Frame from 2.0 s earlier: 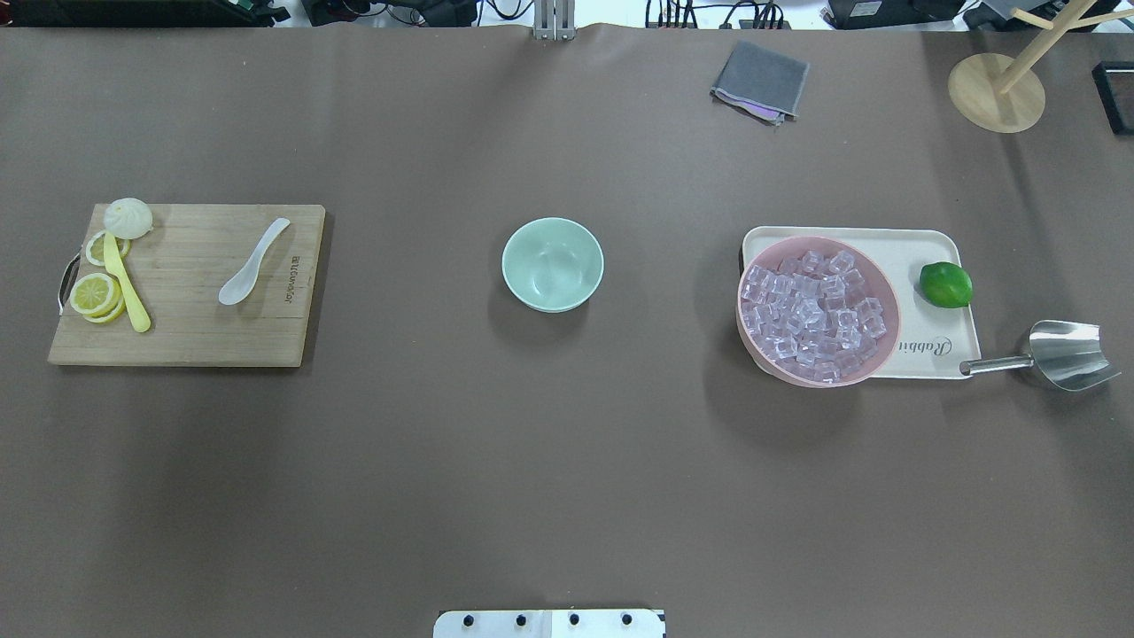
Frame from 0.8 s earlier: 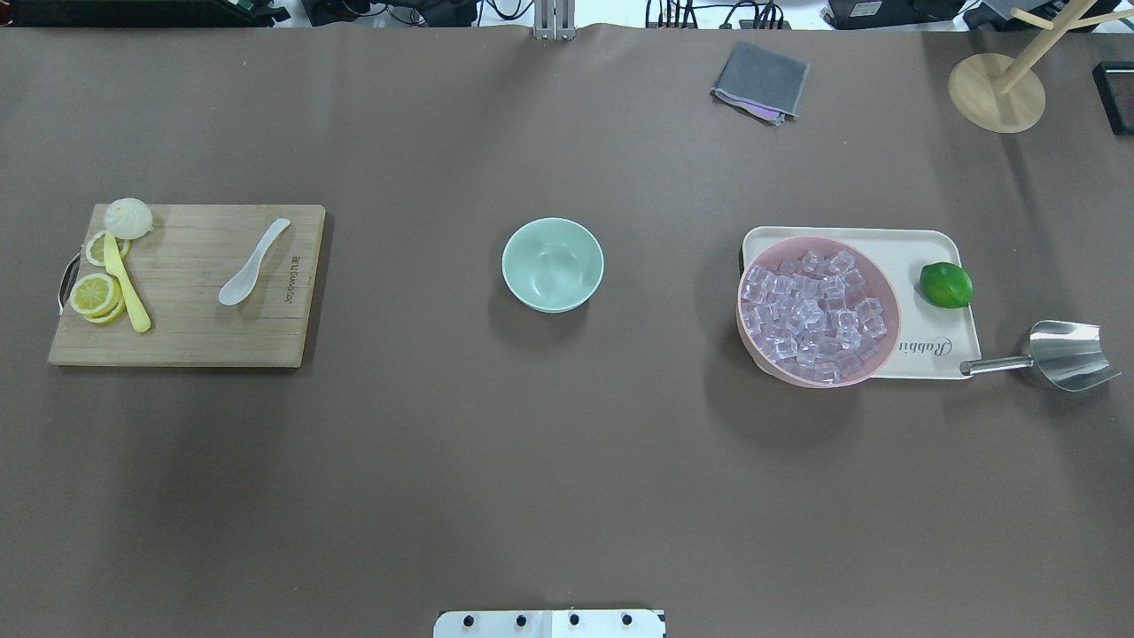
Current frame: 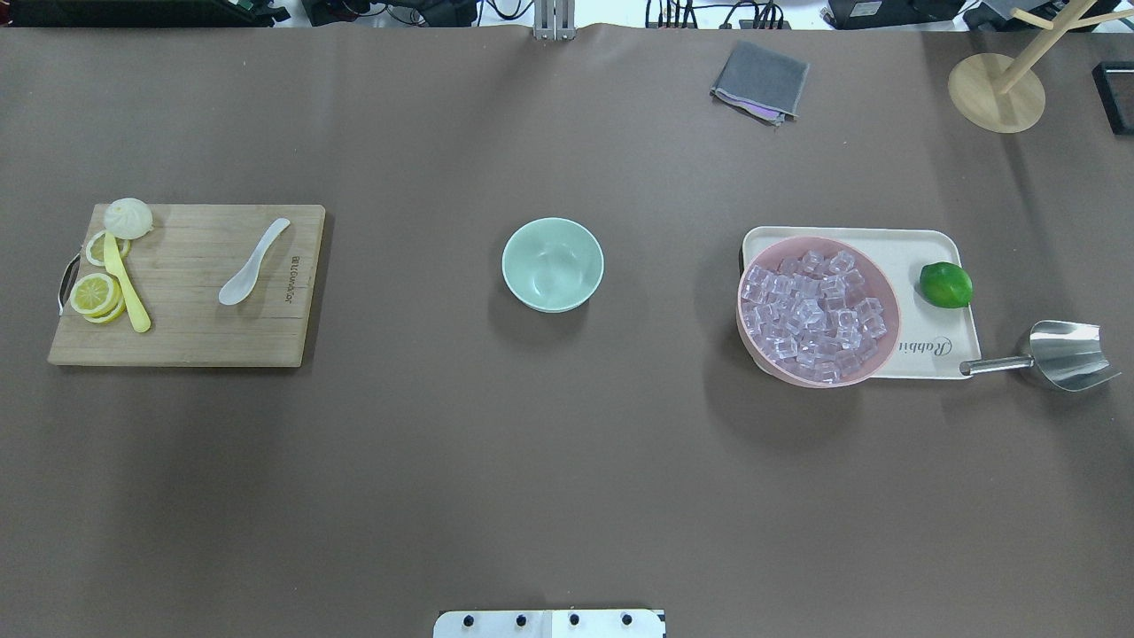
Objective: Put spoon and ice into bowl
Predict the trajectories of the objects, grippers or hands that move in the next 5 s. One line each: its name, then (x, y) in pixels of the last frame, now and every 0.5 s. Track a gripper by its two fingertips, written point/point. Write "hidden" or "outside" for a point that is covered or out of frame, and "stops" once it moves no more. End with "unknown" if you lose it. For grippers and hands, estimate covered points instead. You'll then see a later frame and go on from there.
robot's left gripper: outside outside outside outside outside (7, 136)/(71, 158) (104, 155)/(162, 180) (153, 166)/(209, 185) stops
robot's right gripper: outside outside outside outside outside outside (1105, 188)/outside (924, 181)/(985, 176) (796, 252)/(857, 244) (765, 305)/(823, 290) (774, 313)/(831, 298)

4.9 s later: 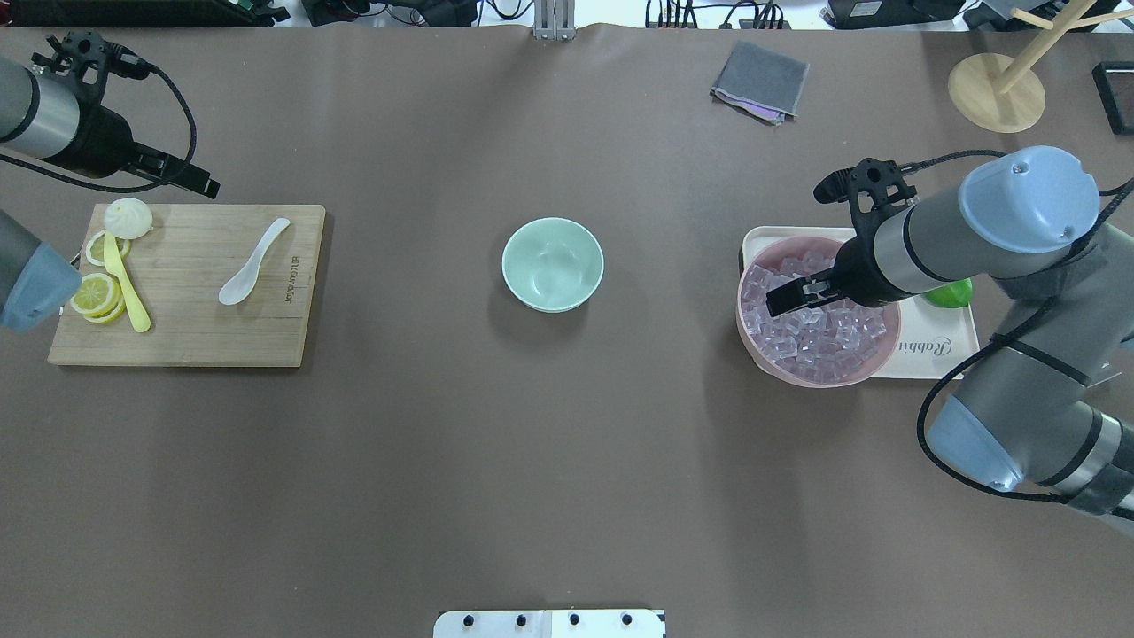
white ceramic spoon: (252, 266) (252, 266) (252, 266) (252, 266) (252, 266) (252, 266) (252, 266) (252, 266) (252, 266) (250, 245) (249, 221)
clear ice cube: (783, 319) (783, 319) (783, 319) (784, 314) (776, 300) (749, 272) (723, 243) (694, 221) (661, 214) (640, 211) (621, 210)
robot's left gripper: (159, 172)/(214, 190) (159, 173)/(213, 191) (159, 172)/(214, 190) (160, 172)/(214, 190) (161, 174)/(216, 192) (194, 200)/(245, 220) (226, 218)/(271, 238) (241, 227)/(280, 244) (249, 234)/(281, 248) (259, 242)/(271, 247) (260, 226)/(269, 230)
robot's right gripper: (774, 313)/(831, 297) (776, 319)/(831, 304) (775, 324)/(827, 310) (789, 320)/(803, 316) (774, 311)/(788, 307) (731, 276)/(746, 273) (714, 246)/(729, 243) (683, 229)/(698, 226) (656, 225)/(672, 222) (637, 224)/(653, 221) (627, 219)/(643, 217)

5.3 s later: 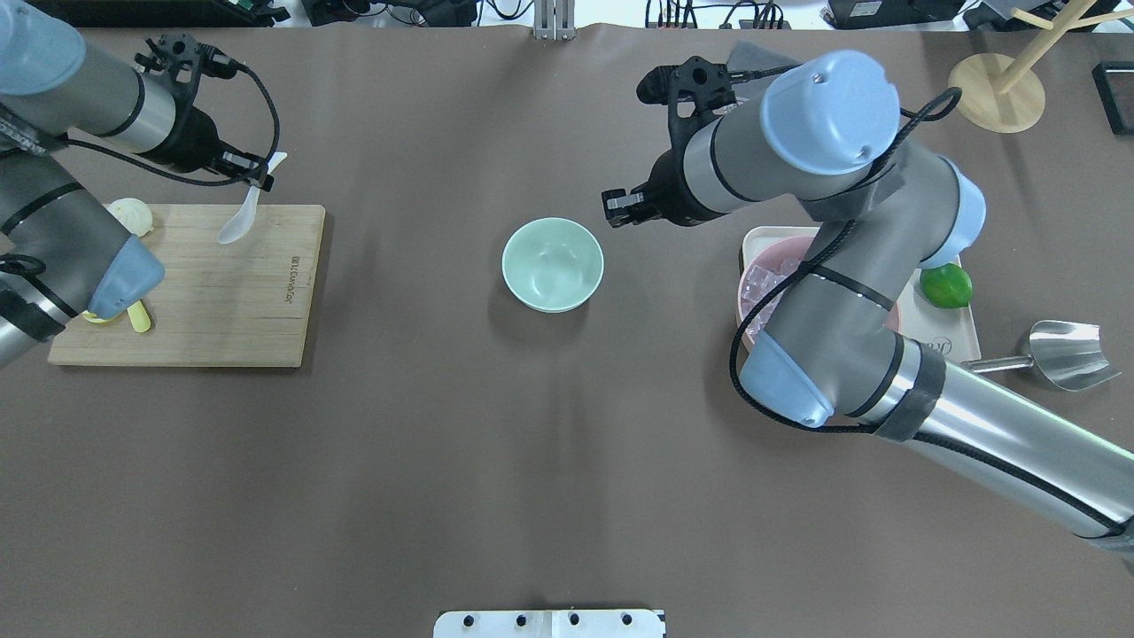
white ceramic spoon: (248, 204) (285, 173) (325, 147) (345, 158) (408, 171) (484, 197) (518, 221) (531, 241) (542, 259) stops
clear ice cube: (608, 209) (557, 247) (506, 280) (531, 274) (556, 269) stops
robot's left gripper: (259, 182)/(269, 185) (301, 132)/(311, 132) (322, 121)/(332, 118) (338, 136)/(348, 134) (399, 146)/(409, 141) (464, 160)/(474, 155) (516, 217)/(525, 212) (528, 245)/(540, 239) (465, 207)/(518, 180) (302, 132)/(371, 121) (56, 89)/(133, 101)
robot's right gripper: (614, 219)/(630, 217) (555, 257)/(571, 254) (527, 272)/(543, 269) (539, 256)/(556, 253) (562, 229)/(618, 224) (683, 176)/(744, 177) (798, 156)/(854, 153) (827, 141)/(884, 138) (879, 118)/(937, 114) (1045, 117)/(1107, 99) outside

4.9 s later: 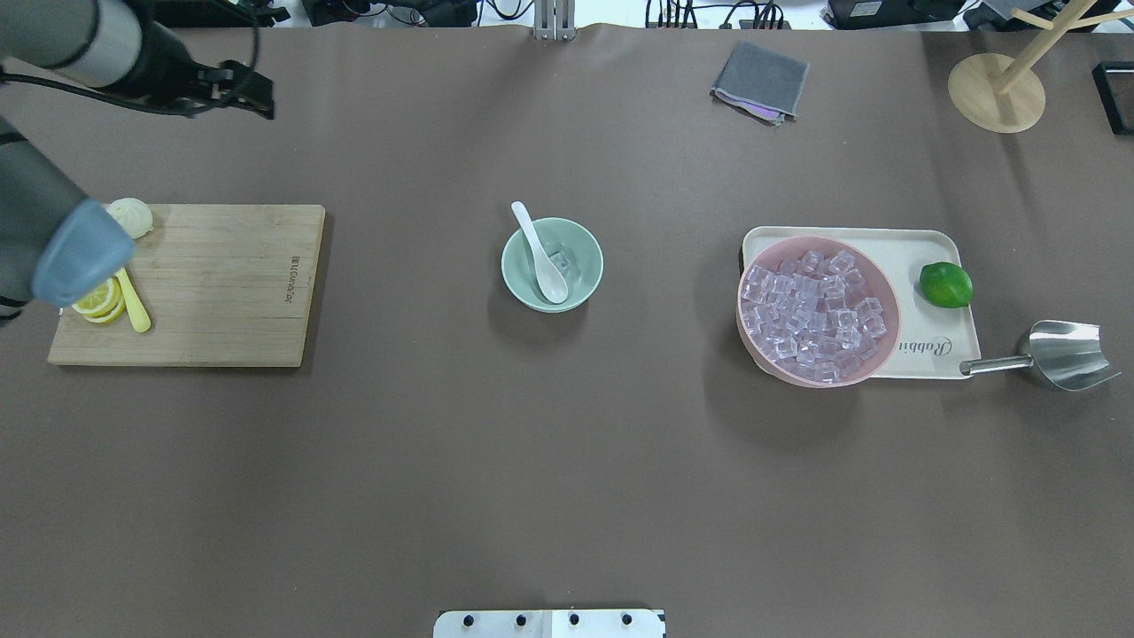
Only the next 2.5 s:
robot's left gripper: (100, 95)/(176, 104) outside outside outside stops

